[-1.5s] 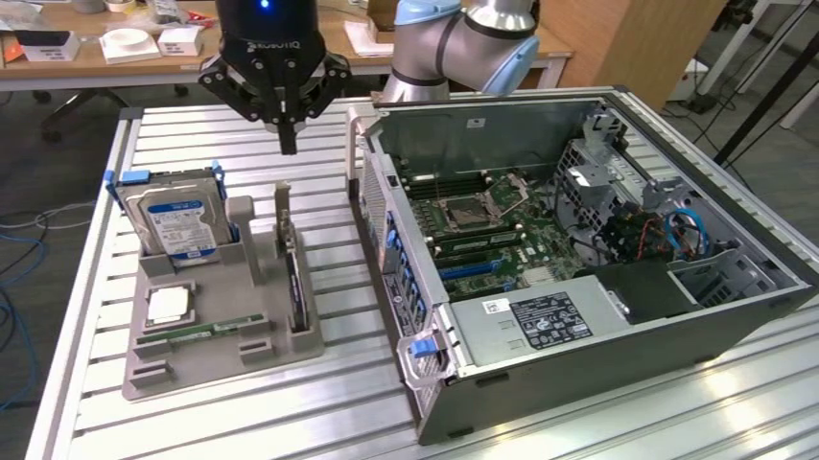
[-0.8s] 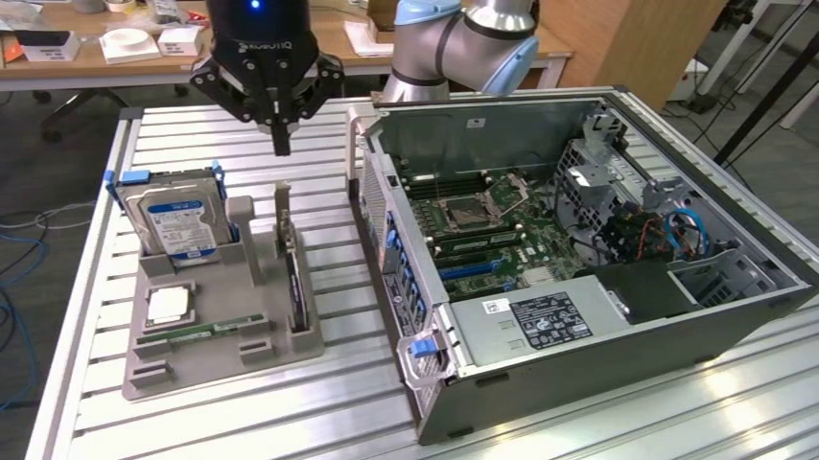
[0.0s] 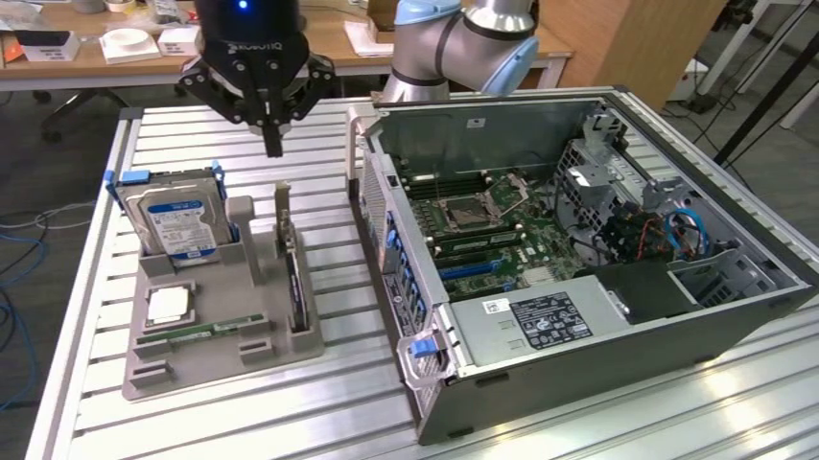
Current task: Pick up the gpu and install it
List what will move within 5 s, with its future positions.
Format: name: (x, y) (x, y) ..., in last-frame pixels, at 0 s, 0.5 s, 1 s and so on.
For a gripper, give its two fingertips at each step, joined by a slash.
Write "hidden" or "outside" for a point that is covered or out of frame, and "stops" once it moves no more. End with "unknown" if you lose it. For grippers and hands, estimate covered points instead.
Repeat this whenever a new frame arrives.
gripper: (276, 154)/(275, 154) (271, 155)/(270, 155) (269, 155)/(268, 155) (269, 155)/(268, 155) (269, 155)/(268, 155) (269, 155)/(268, 155) (273, 155)/(264, 156) (282, 154)/(255, 156) (291, 152)/(245, 155) stops

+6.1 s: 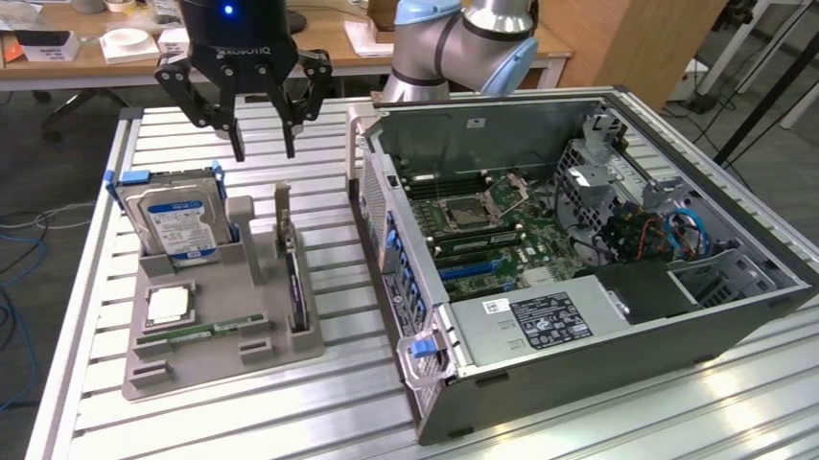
gripper: (289, 155)/(244, 158) (288, 155)/(243, 158) (287, 155)/(242, 159) (286, 157)/(241, 160) (286, 158)/(241, 162) (286, 161)/(242, 165) (287, 164)/(242, 168) (287, 167)/(242, 170) (288, 169)/(243, 173) stops

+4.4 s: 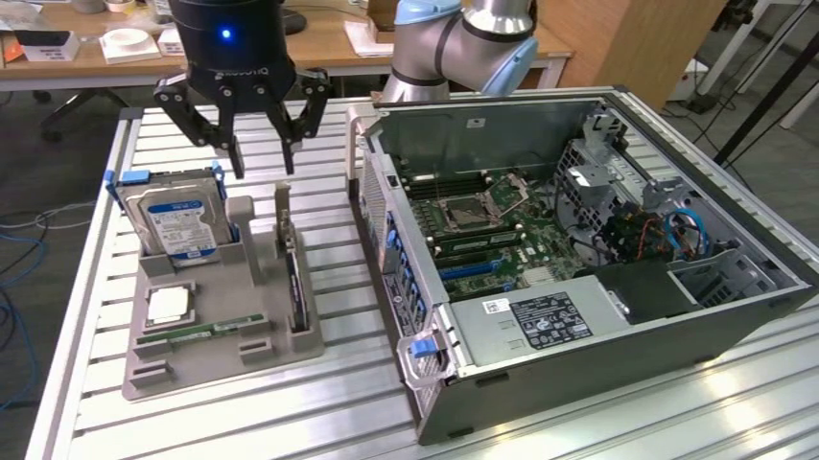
gripper: (288, 171)/(243, 175) (288, 173)/(243, 177) (288, 176)/(243, 179) (289, 177)/(244, 181) (289, 178)/(244, 182) (289, 180)/(244, 184) (289, 180)/(244, 184) (289, 181)/(245, 185) (292, 184)/(247, 188) (297, 188)/(253, 192) (301, 196)/(257, 201)

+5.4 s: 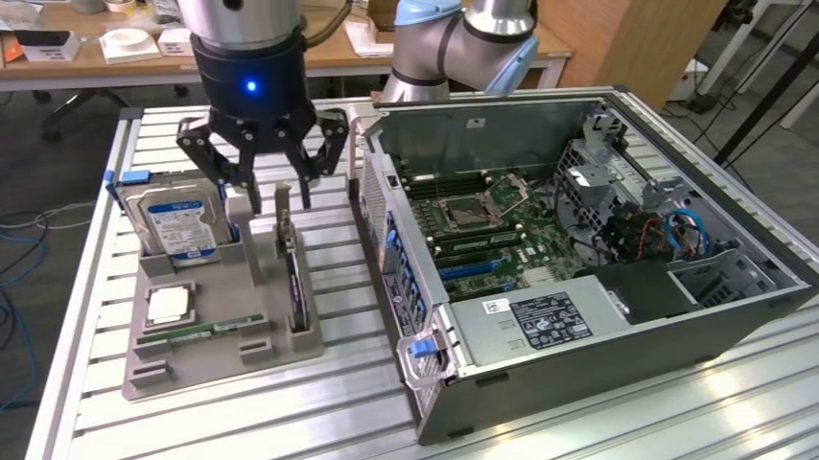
gripper: (304, 205)/(260, 209) (308, 216)/(263, 220) (310, 223)/(266, 228) (312, 229)/(268, 234) (314, 234)/(270, 239) (315, 239)/(272, 244) (316, 242)/(273, 247) (317, 245)/(274, 251) (317, 248)/(274, 253) stops

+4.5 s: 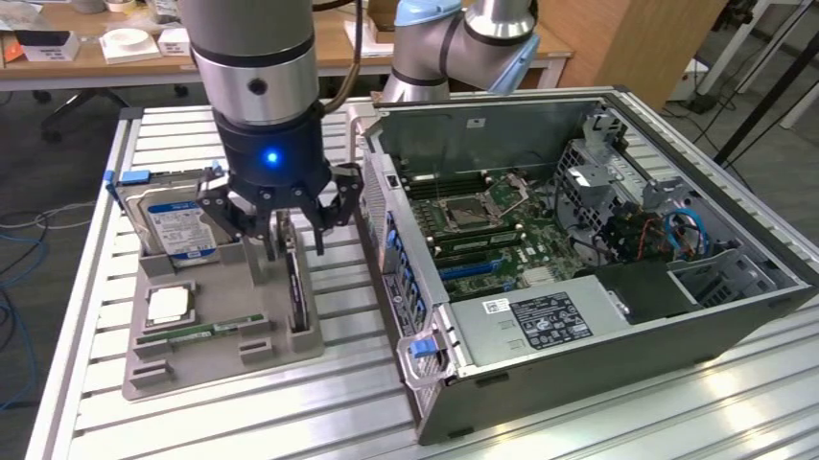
gripper: (318, 251)/(275, 256) (318, 254)/(275, 259) (319, 257)/(276, 262) (320, 260)/(277, 265) (320, 263)/(277, 268) (320, 265)/(278, 271) stops

